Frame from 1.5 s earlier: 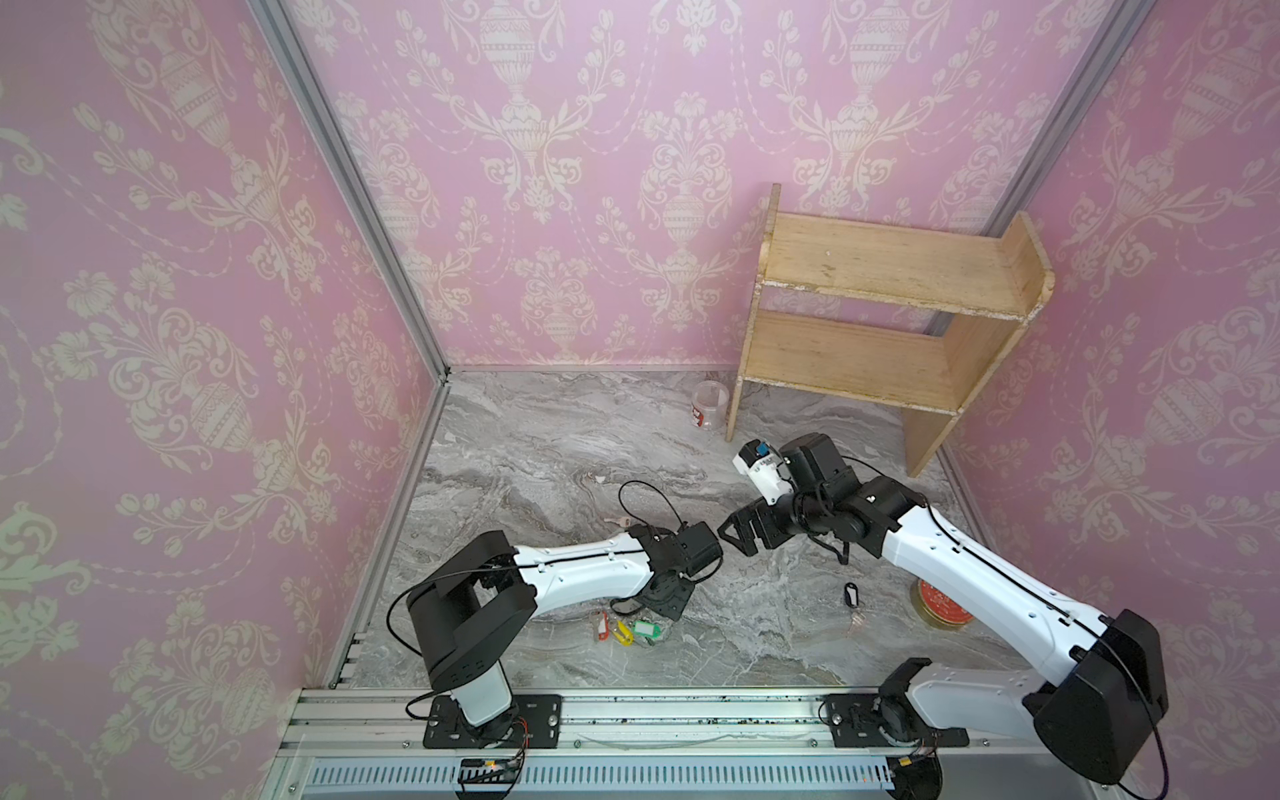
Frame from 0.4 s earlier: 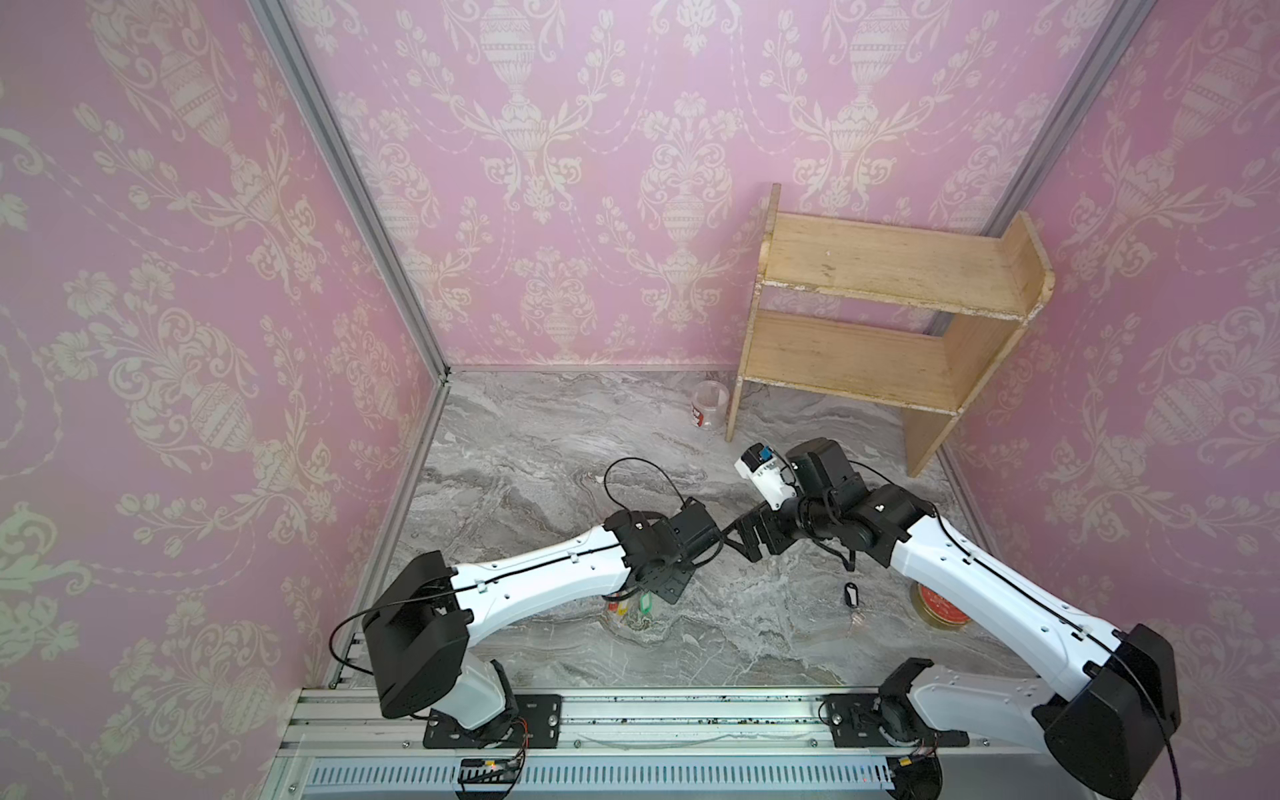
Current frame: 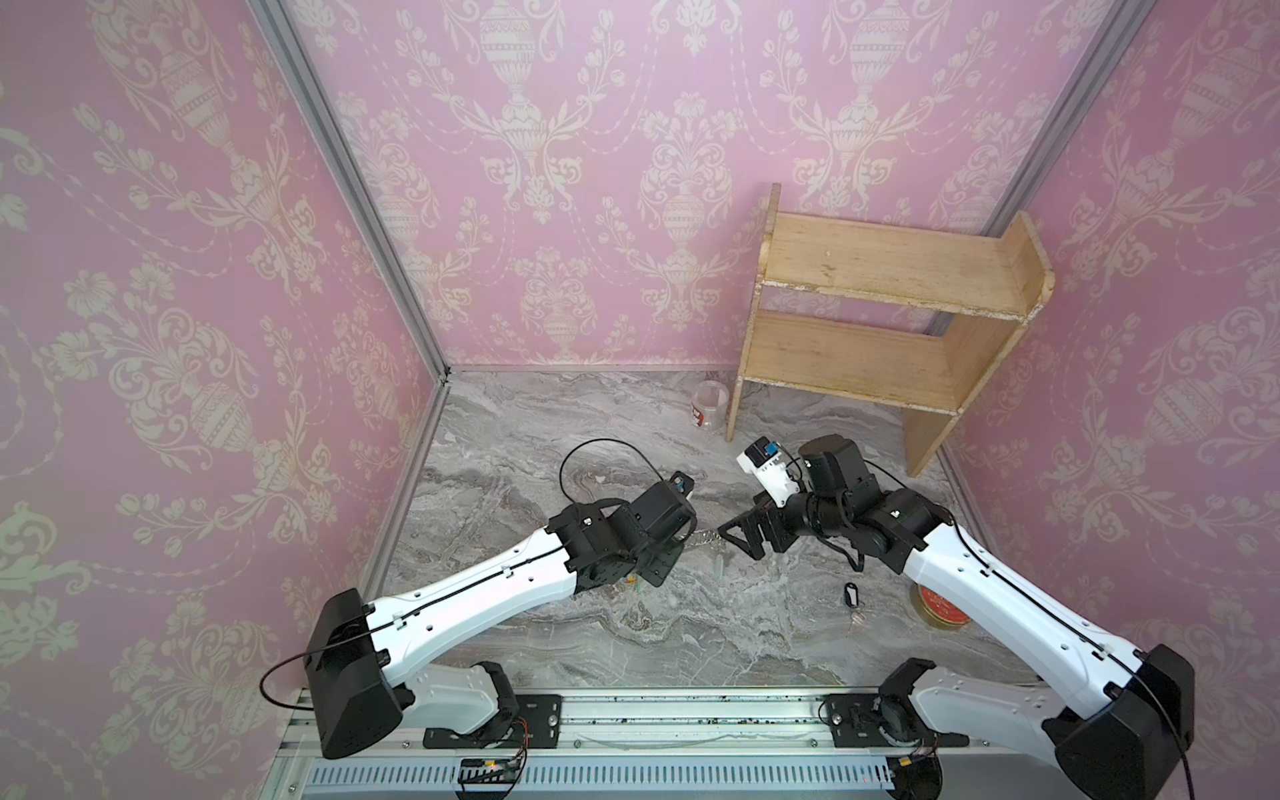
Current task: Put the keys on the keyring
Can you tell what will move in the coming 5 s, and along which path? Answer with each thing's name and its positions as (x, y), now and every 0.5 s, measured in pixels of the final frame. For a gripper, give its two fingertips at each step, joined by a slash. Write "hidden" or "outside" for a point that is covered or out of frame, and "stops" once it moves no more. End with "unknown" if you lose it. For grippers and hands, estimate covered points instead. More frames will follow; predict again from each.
large metal keyring with small rings and coloured tags: (656, 560) (669, 567) (683, 573) (689, 570) (702, 575) (716, 575) (726, 562) (726, 560) (721, 544) (715, 542) (733, 548)
robot's left gripper: (658, 542)/(658, 543) (664, 527)/(665, 528) (683, 533)/(683, 534) (697, 536)/(697, 537) (705, 541)/(705, 542) (704, 541)/(704, 542) (700, 515)/(705, 537) (703, 506)/(710, 525) (718, 505)/(722, 515) stops
robot's right gripper: (721, 530)/(754, 502) (717, 543)/(740, 506) (717, 531)/(724, 503) (717, 545)/(716, 528) (717, 541)/(717, 532) (714, 541)/(714, 541) (720, 523)/(720, 523) (727, 511)/(727, 511) (729, 508)/(729, 508) (732, 508)/(732, 507) (733, 529)/(739, 490)

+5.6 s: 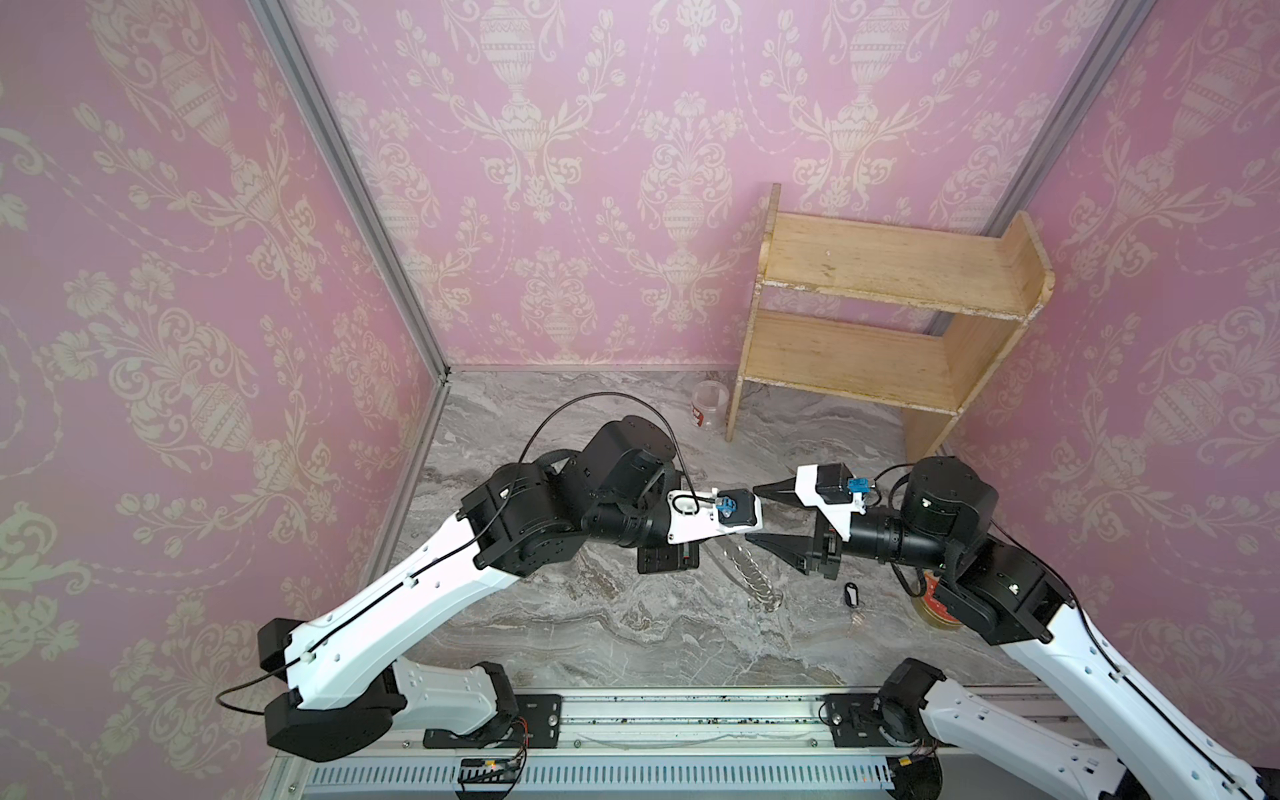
large metal keyring with small rings and coloured tags: (744, 562) (722, 556) (708, 544) (711, 564) (725, 555) (745, 549) (752, 558) (740, 562) (719, 559) (718, 554) (746, 555)
robot's left gripper: (721, 531)/(721, 532) (723, 529)/(723, 530) (726, 530)/(726, 531) (725, 526)/(725, 527) (715, 502)/(722, 534) (734, 495)/(740, 518) (748, 505)/(750, 514) (749, 509)/(749, 510) (737, 507)/(738, 508) (738, 513)/(738, 513) (737, 520)/(737, 521)
robot's right gripper: (746, 534)/(753, 493) (739, 538)/(743, 505) (731, 536)/(732, 522) (733, 530)/(733, 529) (748, 516)/(748, 516) (750, 510)/(750, 510) (753, 510)/(753, 510) (756, 511)/(756, 511) (749, 521)/(754, 496) (740, 528)/(744, 506) (742, 523)/(743, 517)

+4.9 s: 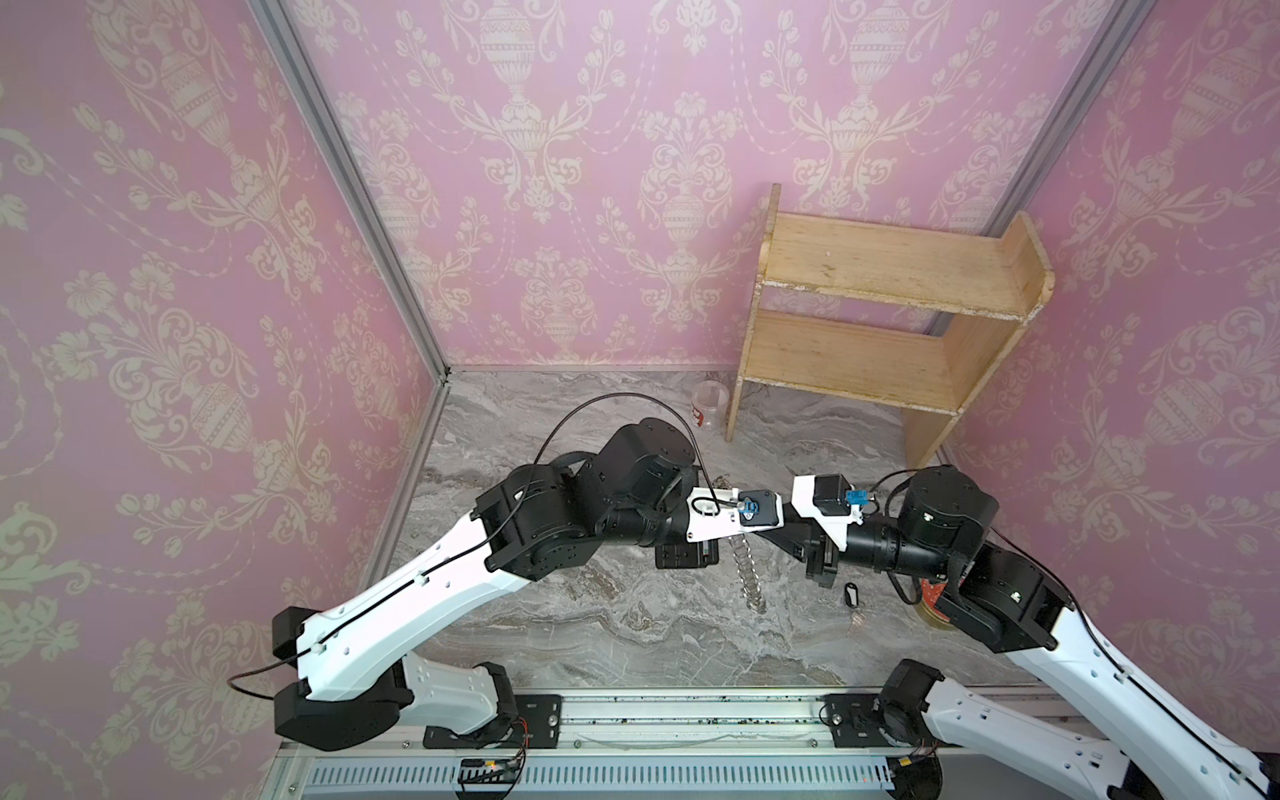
robot's left gripper: (737, 520)/(737, 521) (735, 524)/(735, 525) (737, 516)/(738, 527) (718, 485)/(729, 514) (740, 493)/(746, 514) (748, 492)/(754, 510) (756, 504)/(758, 512) (760, 506)/(760, 507) (745, 514)/(745, 515) (741, 539)/(741, 540) (732, 535)/(732, 536)
robot's right gripper: (743, 523)/(744, 516) (740, 531)/(740, 525) (746, 528)/(747, 528) (761, 519)/(761, 519) (761, 511)/(762, 510) (767, 508)/(767, 508) (767, 506)/(767, 506) (768, 505)/(768, 505) (756, 520)/(760, 505) (750, 539)/(757, 506) (745, 549)/(747, 530)

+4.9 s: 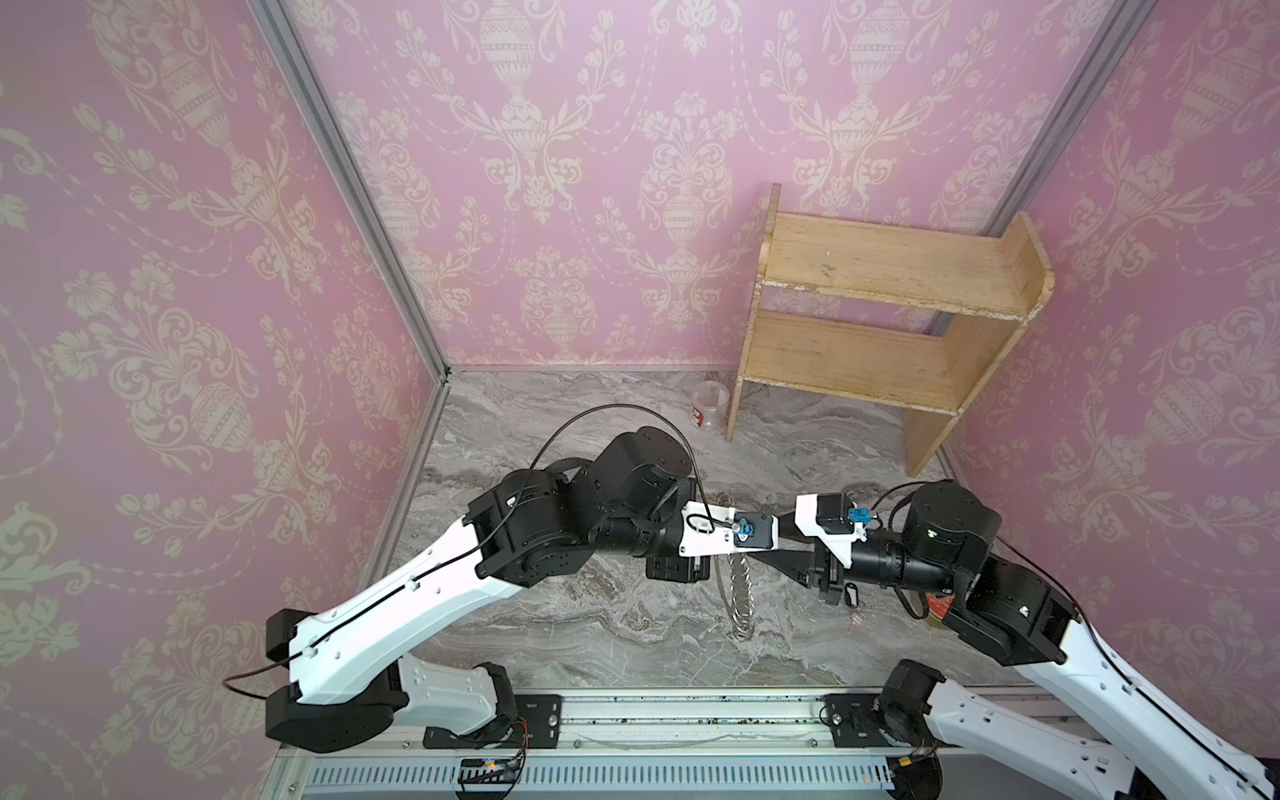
large metal keyring with small rings and coloured tags: (736, 574) (726, 552) (724, 569) (746, 582) (743, 572) (731, 559) (744, 544) (745, 538) (728, 537) (722, 553) (725, 580)
robot's left gripper: (732, 534)/(732, 535) (732, 537)/(732, 538) (733, 536)/(733, 537) (740, 533)/(741, 537) (740, 518)/(743, 536) (751, 517)/(753, 529) (753, 516)/(756, 533) (756, 519)/(757, 522) (739, 523)/(740, 524) (731, 537)/(731, 538) (736, 552)/(736, 553)
robot's right gripper: (746, 549)/(749, 526) (744, 542)/(744, 542) (746, 543)/(746, 543) (754, 540)/(754, 539) (759, 534)/(759, 534) (757, 529)/(757, 528) (765, 524)/(765, 524) (765, 523)/(765, 523) (763, 550)/(768, 521) (767, 558)/(771, 528) (763, 562)/(766, 533)

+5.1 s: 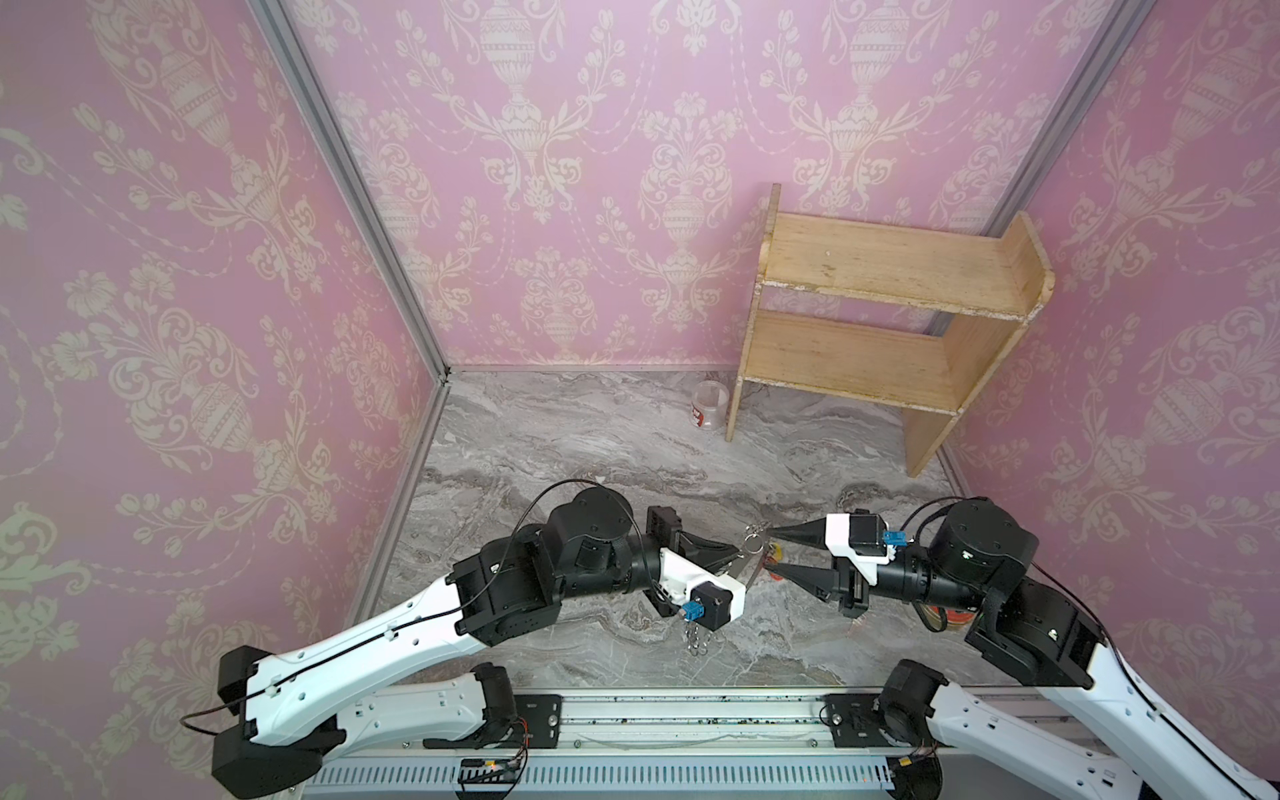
large metal keyring with small rings and coloured tags: (726, 586) (729, 576) (731, 566) (733, 569) (729, 563) (733, 569) (726, 577) (725, 572) (736, 563) (752, 564) (746, 566)
robot's left gripper: (735, 550)/(735, 551) (731, 546)/(731, 547) (731, 544)/(731, 545) (731, 541)/(730, 542) (731, 541)/(731, 542) (731, 541)/(731, 542) (734, 541)/(733, 542) (737, 537)/(737, 538) (738, 521)/(740, 547) (743, 512)/(747, 537) (748, 519)/(750, 531)
robot's right gripper: (762, 562)/(765, 533) (756, 549)/(762, 520) (740, 554)/(744, 529) (736, 556)/(739, 538) (734, 551)/(736, 540) (736, 546)/(736, 544) (739, 545)/(739, 544) (743, 540)/(743, 540) (749, 532)/(749, 531) stops

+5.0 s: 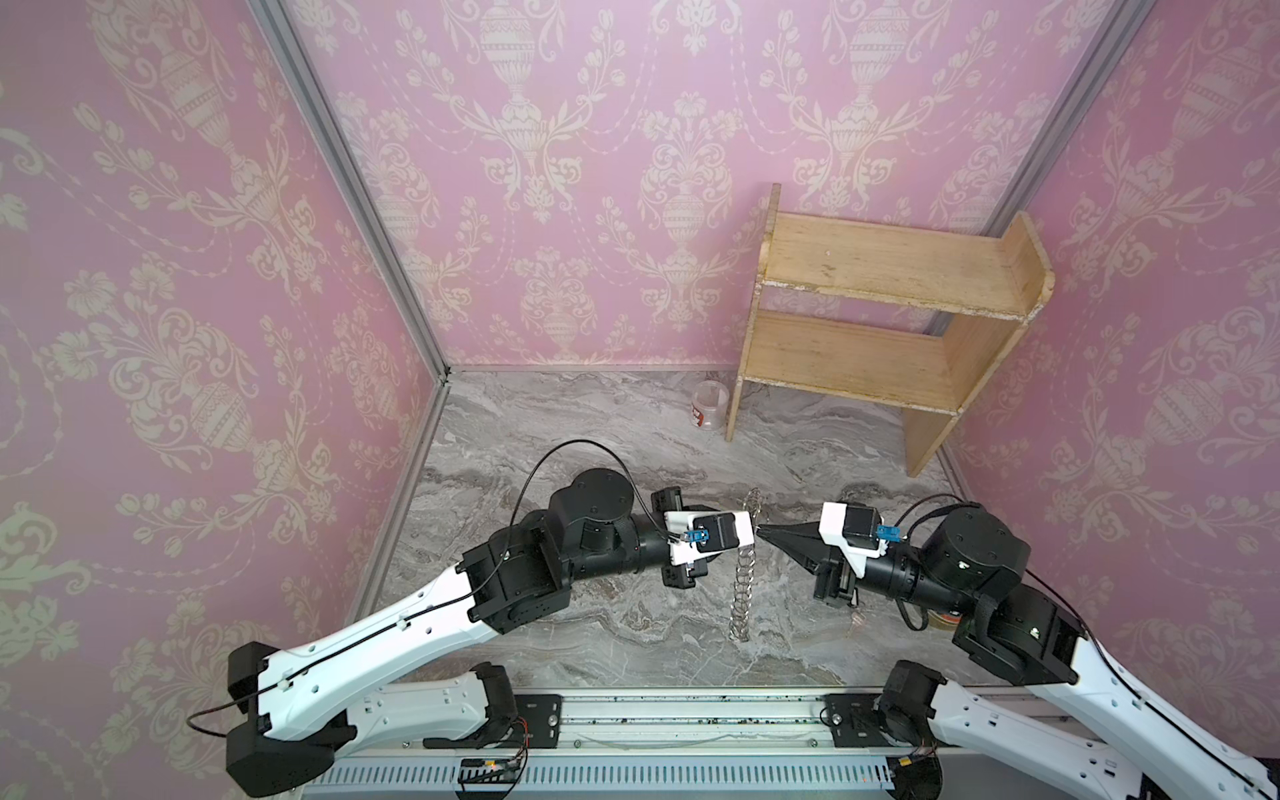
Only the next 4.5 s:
large metal keyring with small rings and coloured tags: (746, 566) (738, 558) (738, 561) (736, 569) (732, 578) (702, 568) (684, 572) stops
robot's left gripper: (748, 519)/(750, 531) (751, 524)/(752, 533) (749, 531)/(749, 532) (731, 546)/(731, 547) (720, 551)/(720, 552) (697, 542)/(697, 543) (688, 545)/(688, 546) (684, 546)/(684, 547) stops
robot's right gripper: (758, 530)/(758, 529) (758, 531)/(758, 531) (755, 532)/(755, 531) (763, 564)/(773, 519) (762, 538)/(789, 496) (787, 513)/(839, 512) (806, 553)/(859, 578) (838, 567)/(885, 604) (816, 575)/(861, 612) (765, 553)/(809, 583)

